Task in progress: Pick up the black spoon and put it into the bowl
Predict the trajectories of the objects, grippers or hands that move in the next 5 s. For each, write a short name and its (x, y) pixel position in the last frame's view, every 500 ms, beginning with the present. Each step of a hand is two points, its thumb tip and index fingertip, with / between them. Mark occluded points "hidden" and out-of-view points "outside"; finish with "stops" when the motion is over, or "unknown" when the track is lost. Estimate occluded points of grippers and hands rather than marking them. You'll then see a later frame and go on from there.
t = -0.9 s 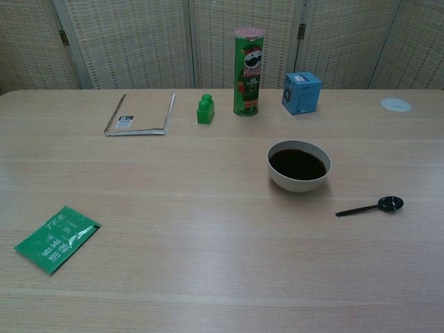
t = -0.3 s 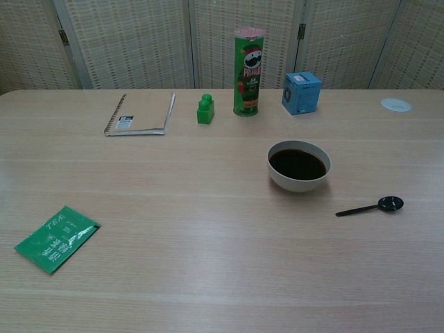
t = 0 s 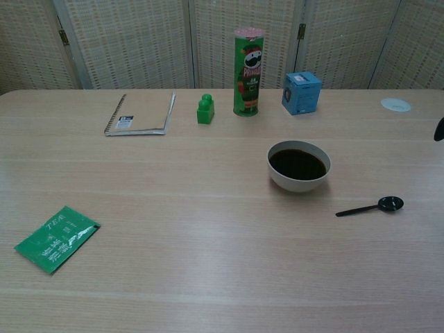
black plastic spoon: (373, 207) (373, 207) (373, 207) (373, 207) (373, 207) (371, 206) (367, 189) (344, 137) (296, 132) (274, 144) (285, 156)
right robot hand: (443, 171)/(436, 139) (386, 202)/(366, 181) (372, 210)/(358, 195) (366, 215)/(354, 203) (362, 216)/(355, 209) (359, 215)/(354, 211) (356, 196)/(352, 196) (331, 137)/(325, 138) (292, 124)/(286, 125) (266, 137)/(259, 137) (278, 148)/(272, 150)

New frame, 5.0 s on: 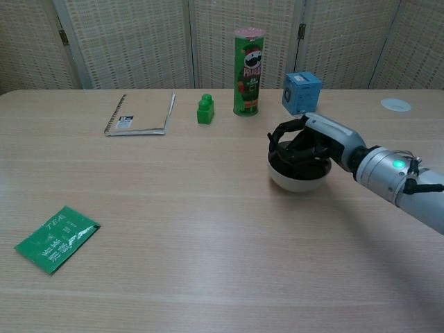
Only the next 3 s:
black plastic spoon: (285, 156) (287, 150) (289, 158) (285, 156) (288, 157) (292, 166) (291, 171)
right robot hand: (278, 148)/(272, 150) (279, 142)/(273, 142) (282, 150)/(276, 151) (277, 148)/(271, 149) (280, 149)/(274, 151) (290, 164)/(283, 138) (296, 179)/(285, 112)

